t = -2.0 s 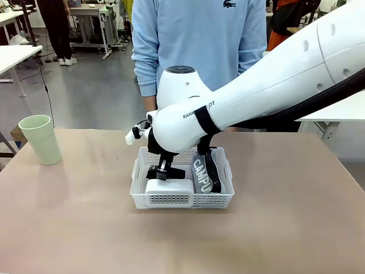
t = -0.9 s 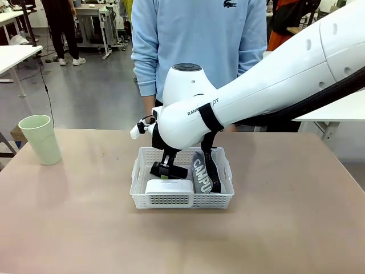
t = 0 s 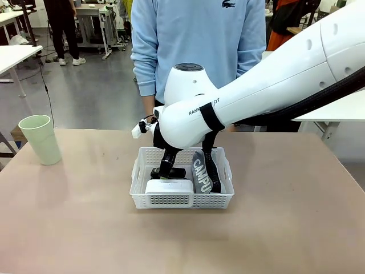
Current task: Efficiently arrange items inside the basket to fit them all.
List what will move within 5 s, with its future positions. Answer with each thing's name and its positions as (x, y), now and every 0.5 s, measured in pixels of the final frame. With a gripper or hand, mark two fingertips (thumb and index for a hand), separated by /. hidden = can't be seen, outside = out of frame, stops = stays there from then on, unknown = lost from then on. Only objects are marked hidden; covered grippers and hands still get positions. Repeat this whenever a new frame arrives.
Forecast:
hand on the left: (162, 135)/(157, 142) (161, 135)/(157, 142) (160, 135)/(156, 142) (159, 135)/(156, 142) (161, 133)/(157, 141) (165, 131)/(161, 138) (167, 129)/(165, 137) (161, 163)/(160, 172) (160, 156)/(158, 163) (158, 138)/(157, 144) (157, 121)/(155, 125)
hand on the right: (221, 136)/(225, 143) (220, 136)/(224, 143) (219, 136)/(222, 143) (218, 135)/(221, 143) (213, 134)/(217, 141) (206, 131)/(210, 138) (189, 124)/(189, 132) (178, 162)/(179, 170) (183, 155)/(185, 162) (191, 137)/(194, 143) (199, 118)/(202, 123)
robot's right gripper: (173, 161)/(164, 178) (183, 138)/(172, 152) (185, 137)/(173, 150) (185, 135)/(173, 147) (203, 131)/(191, 141) (258, 131)/(252, 133) (339, 135)/(345, 116) (340, 138)/(346, 117) stops

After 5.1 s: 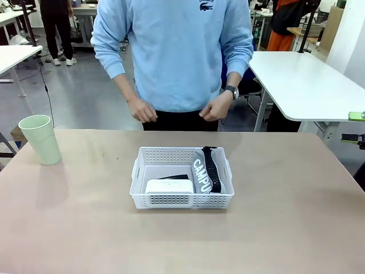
hand on the left: (157, 117)/(155, 121) (150, 128)/(147, 135) (145, 136)/(141, 143) (145, 136)/(141, 143) (149, 135)/(145, 143) (161, 135)/(157, 142) stops
hand on the right: (200, 115)/(204, 119) (205, 128)/(209, 135) (210, 136)/(213, 144) (211, 136)/(214, 144) (212, 136)/(215, 144) (224, 136)/(227, 143) stops
robot's left gripper: outside outside outside outside outside (10, 158)/(10, 139) (14, 157)/(13, 139) (20, 156)/(17, 138) (33, 159)/(29, 144) (46, 161)/(41, 147) (53, 158)/(48, 145)

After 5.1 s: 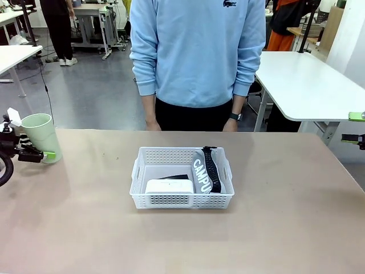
light green cup: (43, 138) (44, 138) (44, 137) (41, 136) (38, 135) (33, 134) (19, 135) (16, 136) (52, 131) (113, 138) (151, 147)
robot's left gripper: (54, 156)/(49, 143) (52, 145)/(48, 132) (54, 143)/(51, 130) (54, 137)/(53, 133) (52, 141)/(49, 130) (42, 139)/(43, 125) (8, 147)/(16, 122) (21, 149)/(29, 126) (40, 145)/(48, 120) (138, 171)/(146, 142) (145, 158)/(149, 135)

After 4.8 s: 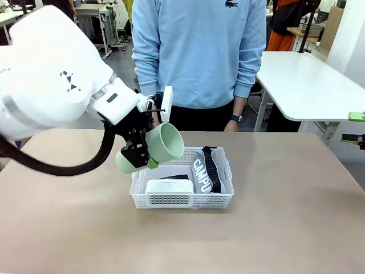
light green cup: (152, 148) (150, 146) (154, 145) (159, 150) (163, 154) (168, 159) (169, 160) (168, 161) (167, 161) (167, 164) (167, 166)
robot's left gripper: (156, 165)/(160, 140) (154, 161)/(158, 138) (159, 160)/(162, 138) (166, 153)/(168, 137) (171, 165)/(170, 147) (175, 171)/(174, 154) (176, 172)/(175, 155) (174, 173)/(174, 155) stops

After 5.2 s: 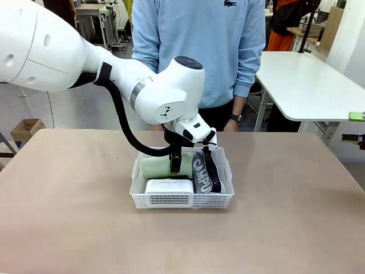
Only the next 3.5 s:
robot's left gripper: (173, 173)/(173, 153) (169, 157)/(169, 138) (168, 155)/(168, 137) (167, 155)/(167, 136) (157, 150)/(155, 137) (78, 123)/(78, 126) (29, 122)/(34, 136) (37, 123)/(40, 134)

